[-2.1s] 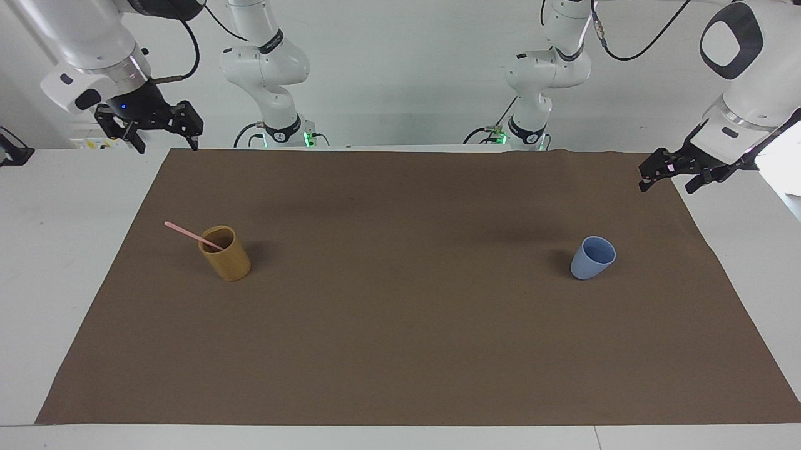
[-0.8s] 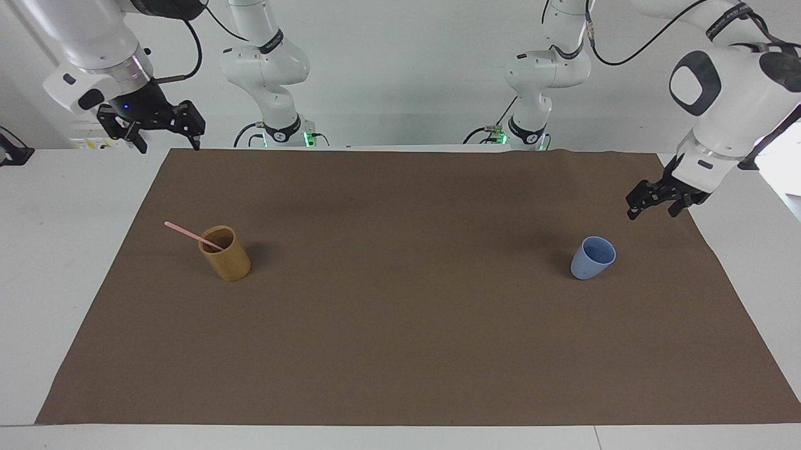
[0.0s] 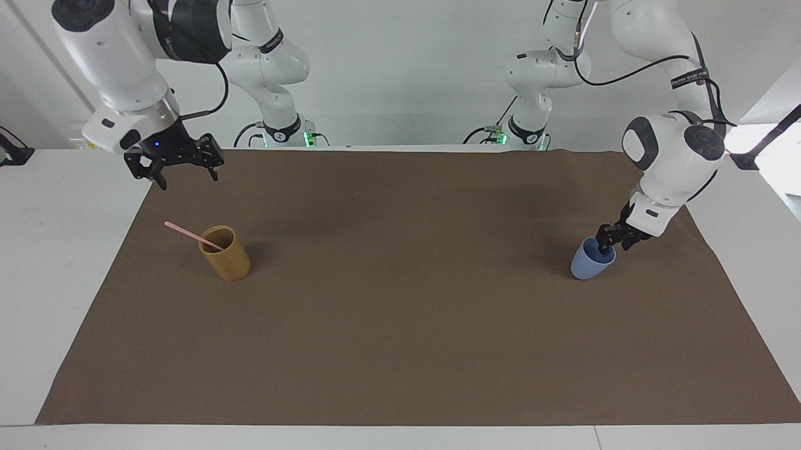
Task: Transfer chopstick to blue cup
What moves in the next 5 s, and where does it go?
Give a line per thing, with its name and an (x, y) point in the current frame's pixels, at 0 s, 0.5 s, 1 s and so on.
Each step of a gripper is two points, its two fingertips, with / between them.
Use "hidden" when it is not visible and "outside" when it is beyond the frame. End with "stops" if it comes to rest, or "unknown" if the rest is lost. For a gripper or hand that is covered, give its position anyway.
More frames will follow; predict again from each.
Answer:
pink chopstick: (203, 240) (203, 240) (203, 240) (203, 240) (203, 240) (203, 240) (204, 239) (200, 232) (201, 188) (253, 152) (288, 150)
blue cup: (592, 257) (571, 257) (486, 246) (459, 243) stops
robot's left gripper: (603, 250)/(626, 246) (587, 252)/(589, 252) (490, 239)/(491, 239) (467, 237)/(478, 235) (467, 232)/(488, 229) (577, 202)/(614, 192) (626, 197)/(665, 191) stops
robot's right gripper: (168, 188)/(215, 179) (172, 238)/(206, 211) (159, 240)/(186, 214) (168, 238)/(187, 218) (174, 237)/(190, 221) (177, 236)/(189, 224) (178, 233)/(186, 225) (181, 224)/(183, 221) (157, 156)/(160, 153) (258, 115)/(262, 113) (258, 115)/(262, 113)

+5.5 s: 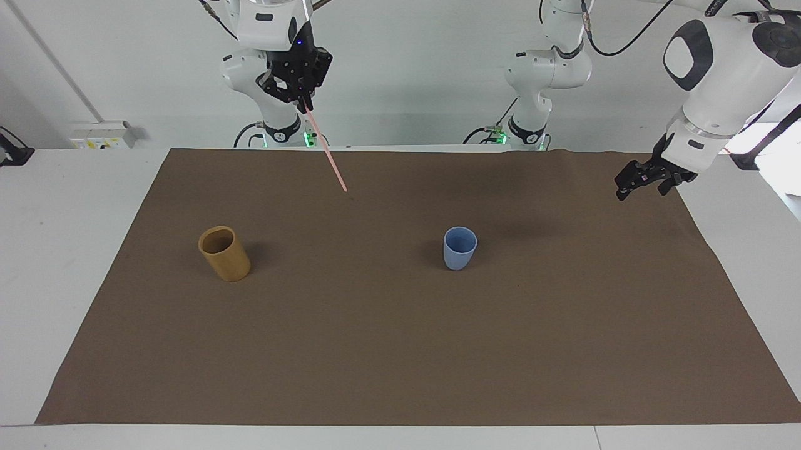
pink chopstick: (325, 149) (334, 151) (342, 153) (332, 167) (344, 182) (421, 175) (454, 185) (455, 199) (451, 213) (446, 233) (448, 232)
robot's right gripper: (304, 111)/(308, 109) (308, 112)/(312, 110) (308, 112)/(312, 110) (327, 117)/(331, 115) (285, 165)/(289, 163) (409, 141)/(413, 140) (451, 153)/(455, 152) (451, 170)/(455, 170) (437, 175)/(455, 173) (384, 183)/(427, 180) (198, 165)/(248, 166)

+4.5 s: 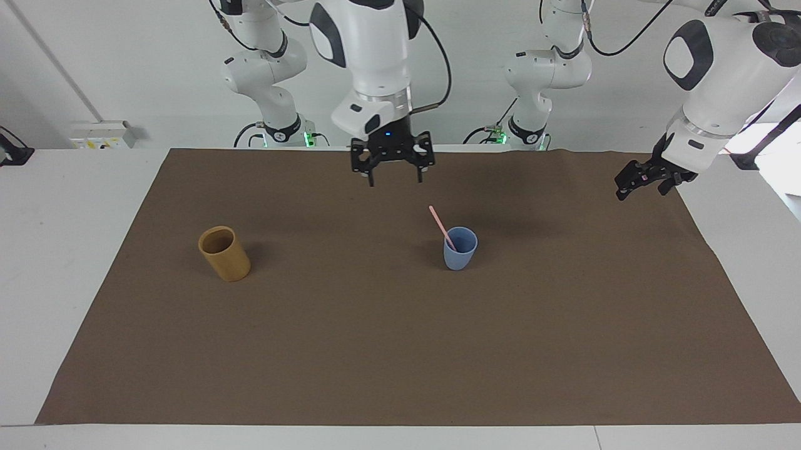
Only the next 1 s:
robot's right gripper: (380, 184)/(423, 180) (194, 164)/(243, 165) (154, 157)/(203, 160)

